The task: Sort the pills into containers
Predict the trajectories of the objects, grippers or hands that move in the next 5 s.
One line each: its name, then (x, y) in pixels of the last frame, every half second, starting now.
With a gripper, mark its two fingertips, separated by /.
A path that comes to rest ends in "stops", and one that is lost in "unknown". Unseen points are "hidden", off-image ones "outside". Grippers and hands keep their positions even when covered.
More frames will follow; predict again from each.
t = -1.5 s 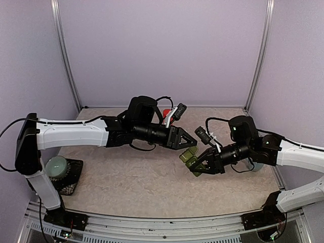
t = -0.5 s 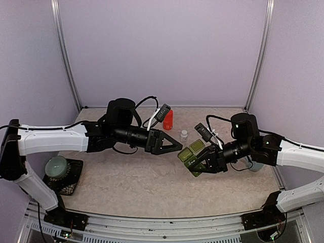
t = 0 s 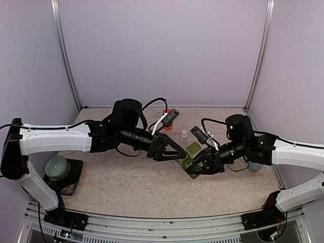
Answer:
green pill organizer: (189, 160) (186, 160) (183, 160) (178, 158) (166, 149) (164, 148) (164, 150) (165, 153) (167, 156) stops
robot's left gripper: (183, 152)/(185, 156) (186, 160)/(187, 163) (186, 161)/(187, 163) (172, 157)/(174, 157) (160, 149)/(162, 148) (159, 150)/(161, 147) (160, 154)/(163, 150) (164, 159)/(170, 152) (165, 161)/(172, 154) (160, 147)/(173, 138) (134, 137)/(149, 129)
robot's right gripper: (187, 171)/(186, 169) (186, 173)/(185, 171) (187, 174)/(185, 170) (193, 159)/(196, 155) (197, 156)/(205, 154) (198, 156)/(206, 155) (197, 154)/(206, 153) (195, 152)/(207, 150) (194, 146)/(207, 143) (189, 144)/(202, 138) (179, 139)/(192, 133)

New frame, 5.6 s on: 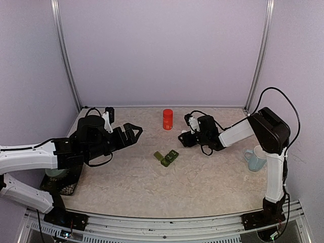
white pill bottle: (184, 136) (186, 137) (183, 139) hidden (183, 145) (182, 146) (182, 144) (183, 141) (185, 138) stops
white bottle cap: (184, 132) (186, 133) (184, 135) hidden (184, 142) (182, 141) (181, 139) (181, 136) (180, 134) stops
robot's left gripper: (125, 137)/(141, 129) (125, 137)/(141, 130) (134, 131)/(154, 130) (165, 132)/(185, 138) (174, 137)/(189, 143) (180, 139)/(186, 141) (173, 142)/(178, 143) (177, 134)/(181, 132) (181, 132)/(185, 131) stops
robot's right gripper: (180, 138)/(189, 134) (183, 140)/(188, 138) (183, 137)/(187, 134) (178, 151)/(181, 146) (180, 153)/(183, 148) (181, 153)/(184, 148) (184, 155)/(189, 145) (186, 156)/(194, 142) (182, 149)/(190, 135) (181, 145)/(187, 135) (180, 143)/(185, 136)

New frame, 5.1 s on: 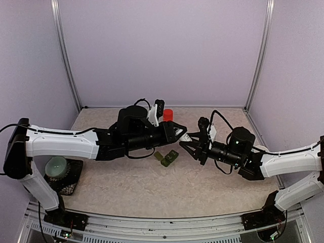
white pill bottle: (184, 137) (192, 142) (198, 154) (196, 160) (194, 164) (194, 163) (194, 156) (196, 143) (194, 142) (187, 147) (190, 145)
white bottle cap: (180, 133) (187, 137) (194, 150) (192, 156) (189, 159) (189, 159) (190, 152) (192, 139) (190, 138) (184, 143) (186, 141)
robot's left gripper: (179, 132)/(186, 129) (162, 125)/(176, 126) (184, 137)/(190, 155) (191, 149)/(187, 170) (192, 152)/(188, 170) (191, 155)/(189, 165) (191, 148)/(192, 155) (189, 140)/(197, 148) (185, 128)/(194, 141) (195, 136)/(198, 152) (195, 138)/(197, 153)
robot's right gripper: (180, 143)/(184, 137) (191, 149)/(194, 142) (196, 162)/(197, 154) (196, 169)/(194, 161) (196, 172)/(191, 165) (195, 173)/(189, 166) (193, 164)/(190, 157) (194, 149)/(195, 142) (189, 154)/(190, 147) (186, 156)/(186, 149) (189, 153)/(189, 146)

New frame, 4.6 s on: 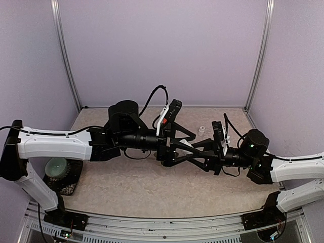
white pill bottle: (187, 148) (191, 145) (202, 134) (185, 151) (184, 148) (188, 148) (191, 148) (194, 150) stops
white bottle cap: (183, 143) (187, 141) (199, 129) (180, 146) (181, 143) (184, 143) (188, 143) (189, 144) (189, 146) (189, 145) hidden
robot's left gripper: (195, 137)/(198, 153) (195, 137)/(197, 153) (188, 138)/(190, 154) (189, 128)/(193, 143) (195, 137)/(198, 153) (191, 134)/(195, 151) (186, 134)/(193, 151) (182, 126)/(191, 141) (186, 136)/(192, 147) (189, 140)/(192, 148) (189, 141)/(191, 146)
robot's right gripper: (186, 156)/(186, 149) (189, 152)/(190, 145) (200, 141)/(202, 135) (183, 159)/(183, 152) (184, 155)/(184, 148) (196, 145)/(197, 139) (197, 144)/(199, 138) (191, 157)/(191, 151) stops

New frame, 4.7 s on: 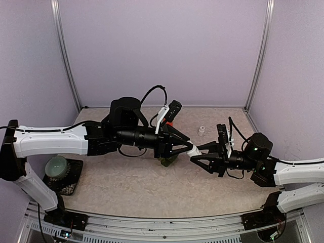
white pill bottle: (193, 151) (193, 151) (193, 151) (191, 153) (186, 160) (180, 164) (181, 162) (180, 158) (177, 157) (175, 157) (173, 157)
white bottle cap: (189, 145) hidden hidden hidden (146, 149) (142, 156) (143, 158) stops
robot's left gripper: (189, 141)/(192, 147) (189, 141)/(191, 145) (184, 133)/(187, 137) (165, 129)/(169, 131) (146, 146)/(150, 147) (140, 154)/(145, 155) (139, 156)/(147, 158) (145, 144)/(154, 147) (149, 144)/(159, 147) stops
robot's right gripper: (191, 157)/(192, 150) (191, 157)/(192, 150) (191, 156)/(191, 150) (191, 157)/(191, 150) (184, 165)/(185, 158) (178, 169)/(180, 162) (179, 166)/(180, 160) (178, 162)/(180, 156) (173, 158)/(176, 154) (173, 160)/(176, 155) (172, 160)/(175, 156)

